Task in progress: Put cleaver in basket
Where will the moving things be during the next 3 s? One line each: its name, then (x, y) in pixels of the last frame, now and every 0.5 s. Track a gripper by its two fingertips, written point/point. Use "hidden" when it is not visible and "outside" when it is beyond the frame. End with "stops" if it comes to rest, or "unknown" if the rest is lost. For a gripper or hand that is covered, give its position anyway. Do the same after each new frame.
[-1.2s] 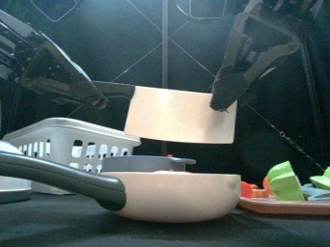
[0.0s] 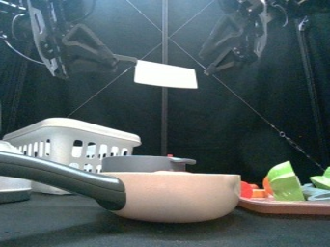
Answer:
toy cleaver with dark handle: (157, 73) (136, 89) (114, 105) (93, 123) (75, 146) (73, 154) (75, 152)
left gripper: (117, 63)/(113, 68) (100, 74)/(97, 79) (84, 86)/(80, 90) (68, 100)/(64, 104) (56, 122)/(50, 125) (57, 124)/(44, 127) (65, 121)/(55, 124)
right gripper: (200, 57)/(206, 73) (203, 61)/(209, 77) (205, 65)/(213, 81) (208, 68)/(216, 84) (208, 70)/(215, 85) stops

